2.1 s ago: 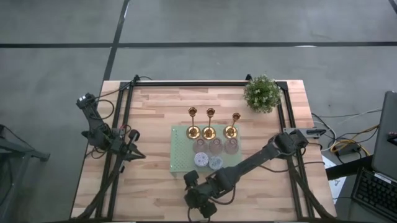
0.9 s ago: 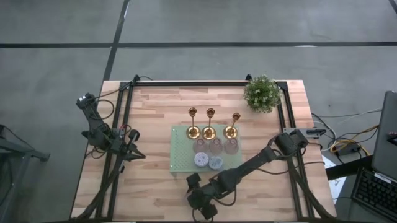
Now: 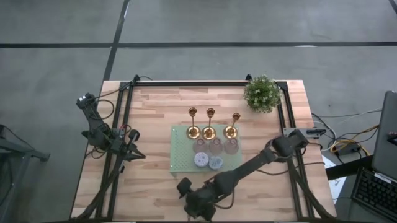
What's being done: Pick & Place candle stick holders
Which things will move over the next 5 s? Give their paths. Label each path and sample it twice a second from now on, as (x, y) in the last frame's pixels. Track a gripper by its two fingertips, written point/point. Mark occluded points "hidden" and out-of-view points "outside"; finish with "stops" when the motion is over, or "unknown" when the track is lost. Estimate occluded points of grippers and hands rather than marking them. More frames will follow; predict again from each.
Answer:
robot's right gripper: (191, 212)/(181, 199) (196, 207)/(184, 197) (196, 206)/(186, 195) (196, 206)/(187, 196) (196, 206)/(187, 195) (196, 205)/(188, 196) (199, 206)/(191, 194) (209, 211)/(203, 197) (219, 205)/(217, 189) (228, 193)/(229, 178) (237, 178)/(240, 164)

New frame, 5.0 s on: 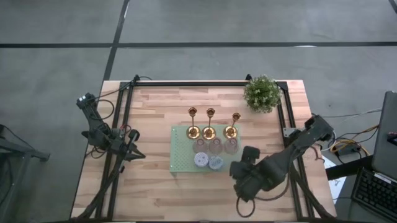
robot's left gripper: (146, 157)/(145, 158) (146, 157)/(145, 158) (146, 157)/(145, 158) (146, 157)/(145, 158) (146, 157)/(145, 158) (146, 157)/(145, 158) (146, 157)/(145, 158) (146, 148)/(146, 149) (152, 136)/(152, 137) (153, 133)/(153, 134) (153, 130)/(154, 131)
robot's right gripper: (237, 178)/(240, 164) (234, 165)/(239, 153) (230, 165)/(236, 153) (226, 168)/(232, 154) (226, 167)/(232, 152) (228, 164)/(234, 148) (236, 155)/(238, 149) (241, 166)/(241, 165) (249, 144)/(249, 144) (256, 142)/(256, 141) (257, 144)/(257, 144)

